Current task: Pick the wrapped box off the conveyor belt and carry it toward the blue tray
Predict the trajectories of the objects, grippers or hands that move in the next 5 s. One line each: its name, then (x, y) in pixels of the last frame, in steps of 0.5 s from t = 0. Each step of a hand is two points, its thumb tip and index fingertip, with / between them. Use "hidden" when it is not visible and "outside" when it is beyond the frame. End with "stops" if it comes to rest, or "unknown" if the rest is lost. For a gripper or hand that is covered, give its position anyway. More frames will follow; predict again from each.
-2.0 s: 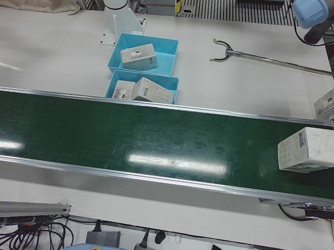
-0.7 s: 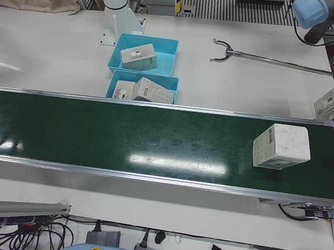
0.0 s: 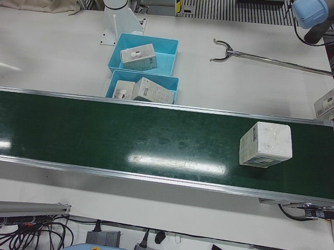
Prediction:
white plastic-wrapped box: (265, 144) (254, 143) (243, 142) (232, 141) (221, 139) (210, 138) (200, 137) (189, 135) (178, 134) (166, 133) (156, 132)

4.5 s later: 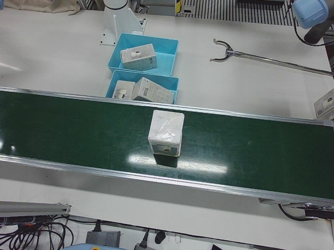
white plastic-wrapped box: (166, 133) (156, 132) (145, 130) (135, 129) (125, 128) (114, 127) (104, 126) (94, 125) (84, 124) (74, 122) (64, 121)

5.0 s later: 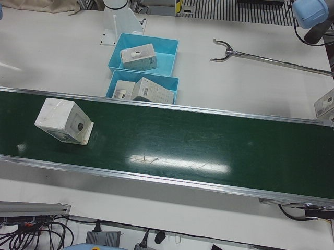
white plastic-wrapped box: (64, 121) (55, 120) (45, 119) (35, 118) (27, 117) (18, 116) (9, 114) (4, 110) (2, 103) (0, 96) (14, 74)

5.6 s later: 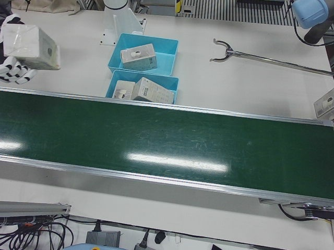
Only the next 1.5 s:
white plastic-wrapped box: (31, 47) (70, 36) (92, 38) (103, 49)
five-fingered robot hand: (20, 19)/(13, 59) (65, 8)/(56, 42) (87, 6)/(76, 43) (93, 9)/(81, 55)

